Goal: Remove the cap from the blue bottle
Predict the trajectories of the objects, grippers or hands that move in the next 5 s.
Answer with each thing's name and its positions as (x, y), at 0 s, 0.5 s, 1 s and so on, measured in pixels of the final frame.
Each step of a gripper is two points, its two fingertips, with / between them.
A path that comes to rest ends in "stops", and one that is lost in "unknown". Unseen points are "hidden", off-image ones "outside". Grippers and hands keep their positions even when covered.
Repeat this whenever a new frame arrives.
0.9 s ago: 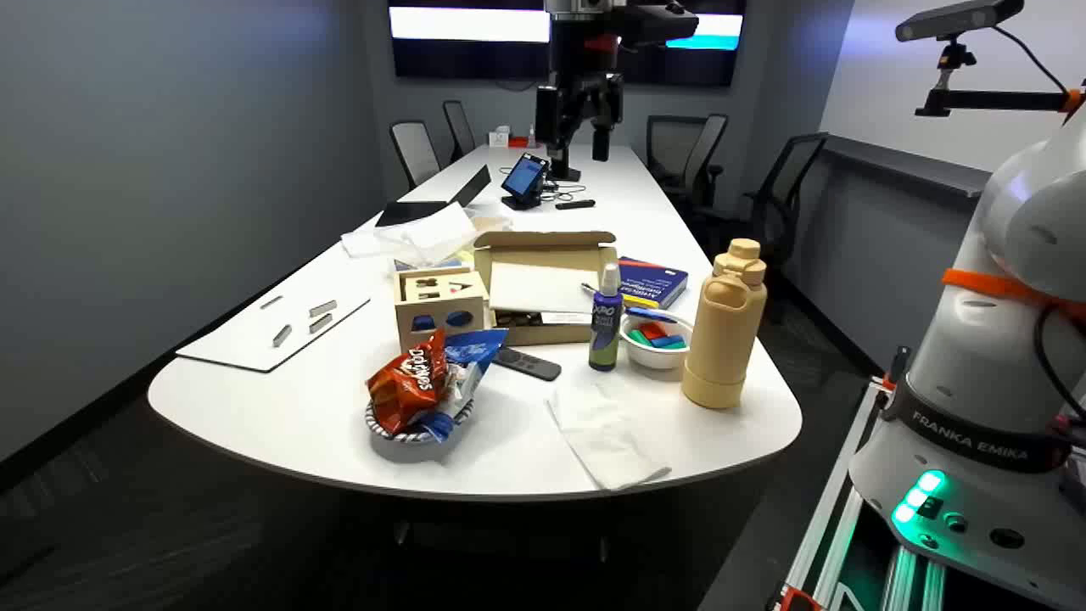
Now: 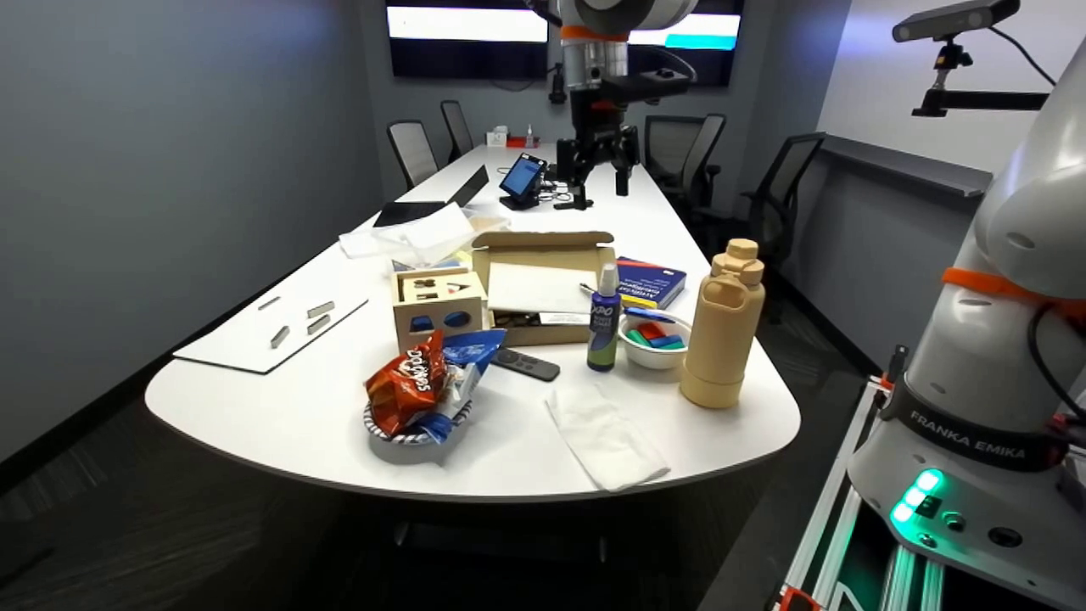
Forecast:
clear plastic bottle cap: (611, 278) (611, 278) (611, 278) (611, 278) (610, 278) (609, 277) (608, 277) (605, 263) (602, 246) (593, 234) (579, 280)
gripper: (623, 195)/(585, 209) (632, 219)/(593, 230) (643, 243)/(601, 252) (634, 254)/(591, 260) (628, 260)/(585, 266) (616, 268)/(591, 272) (610, 271)/(599, 273) (611, 263)/(599, 265) (605, 246)/(594, 249) (597, 228)/(586, 230) (579, 277)/(569, 281)

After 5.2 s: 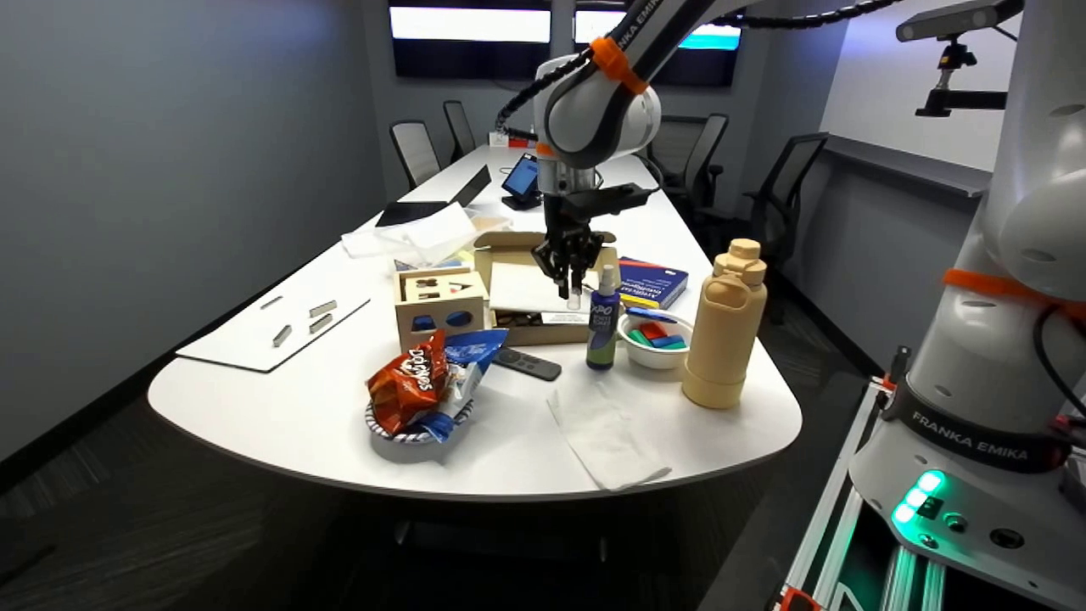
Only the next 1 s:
clear plastic bottle cap: (574, 299) (576, 331) (557, 351)
gripper: (576, 293)/(566, 297) (580, 323)/(570, 328) (583, 320)/(556, 333)

